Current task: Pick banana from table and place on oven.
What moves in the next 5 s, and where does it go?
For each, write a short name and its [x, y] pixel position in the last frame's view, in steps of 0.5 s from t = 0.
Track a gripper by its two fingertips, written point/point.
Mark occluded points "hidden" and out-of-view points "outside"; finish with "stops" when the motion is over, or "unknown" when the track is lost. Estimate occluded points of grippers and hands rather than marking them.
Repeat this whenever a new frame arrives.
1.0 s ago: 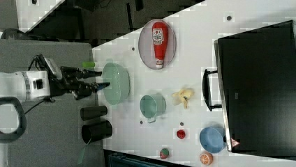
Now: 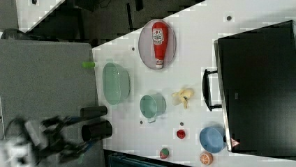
plush peeled banana: [183, 97] [183, 97] [183, 97] [184, 96] [185, 95] [181, 95] [164, 95] [149, 95] [162, 97] [175, 99] [210, 94]
black two-finger gripper: [86, 119]/[94, 140] [118, 104]/[127, 123] [150, 89]/[161, 105] [168, 90]/[178, 103] [181, 95]/[191, 106] [177, 96]/[184, 103] [159, 96]/[166, 101] [143, 97]/[151, 103] [156, 99]/[164, 106] [169, 102]/[178, 109] [202, 100]/[211, 106]

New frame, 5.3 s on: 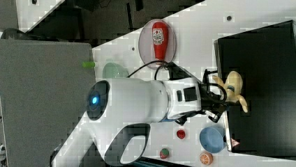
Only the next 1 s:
plush peeled banana: [231, 91] [246, 91] [246, 91]
black two-finger gripper: [222, 98]/[232, 104] [215, 90]/[239, 109] [183, 88]/[205, 103]

